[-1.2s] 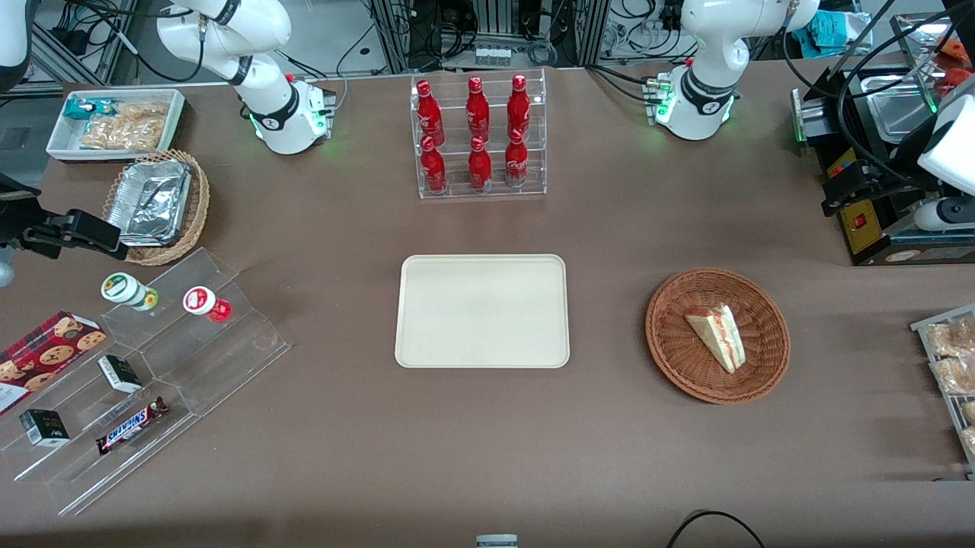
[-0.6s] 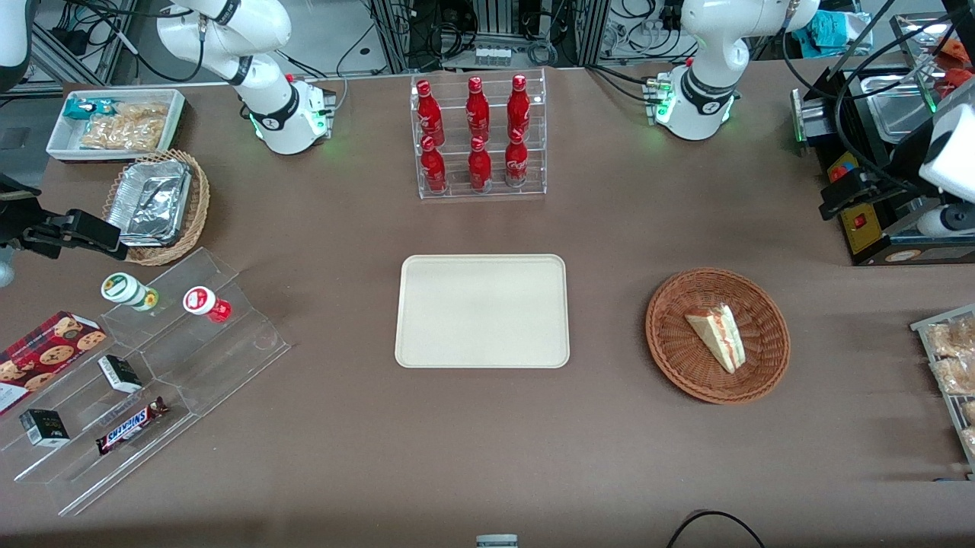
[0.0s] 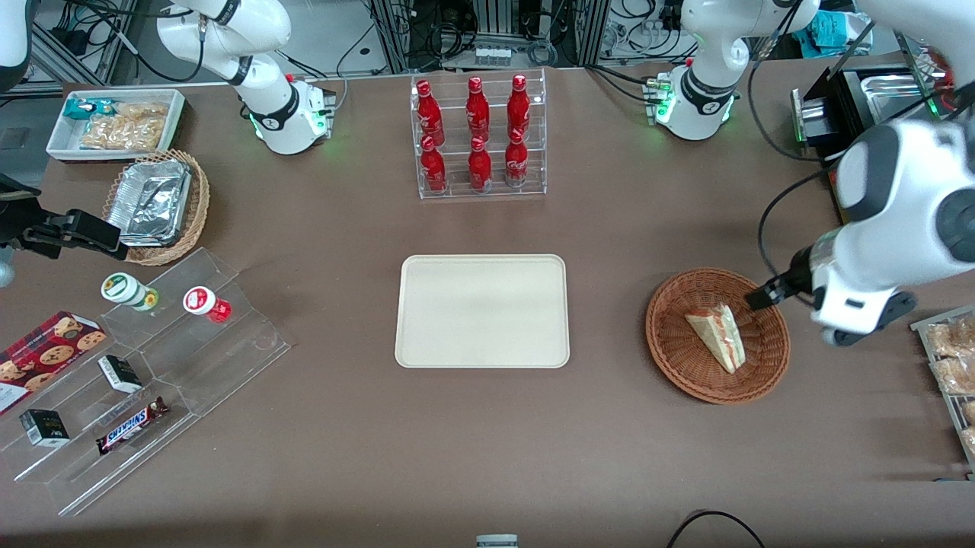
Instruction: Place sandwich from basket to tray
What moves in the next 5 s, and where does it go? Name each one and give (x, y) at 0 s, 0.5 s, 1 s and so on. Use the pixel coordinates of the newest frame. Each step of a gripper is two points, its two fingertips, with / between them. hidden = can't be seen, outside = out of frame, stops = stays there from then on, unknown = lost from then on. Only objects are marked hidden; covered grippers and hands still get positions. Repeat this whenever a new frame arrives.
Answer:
triangular sandwich: (718, 335) (718, 335) (718, 335) (710, 338) (689, 346) (577, 337) (507, 324) (488, 315) stops
gripper: (751, 297)/(795, 272) (713, 334)/(748, 309) (700, 337)/(731, 312) (707, 334)/(722, 323) (680, 334)/(693, 327) (558, 318)/(574, 315) (494, 309)/(508, 308) (481, 302)/(495, 301) (468, 300)/(506, 297) (536, 293)/(586, 285) (669, 266)/(722, 259)

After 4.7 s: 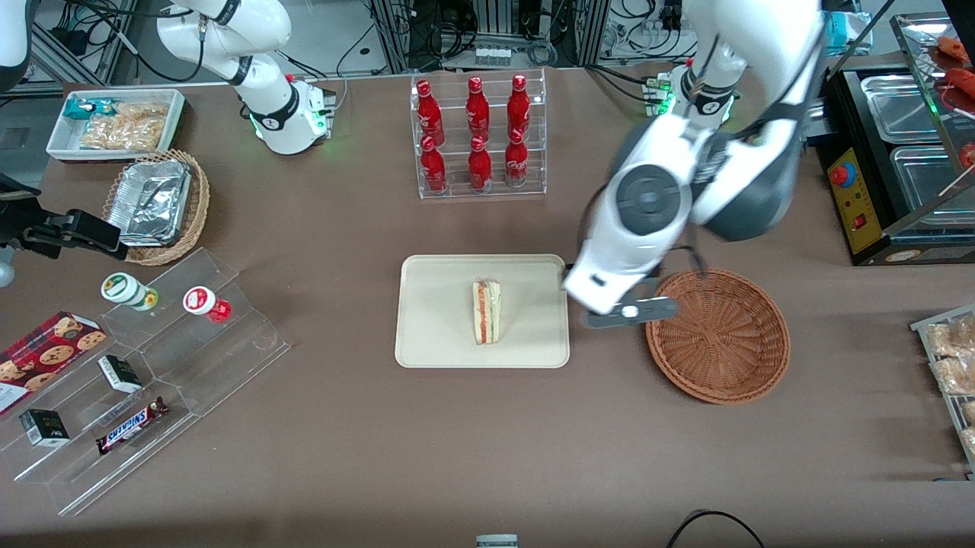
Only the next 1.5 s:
gripper: (582, 287)/(633, 279) (707, 251)/(763, 243) (778, 227)/(838, 217) (793, 222)/(857, 212)

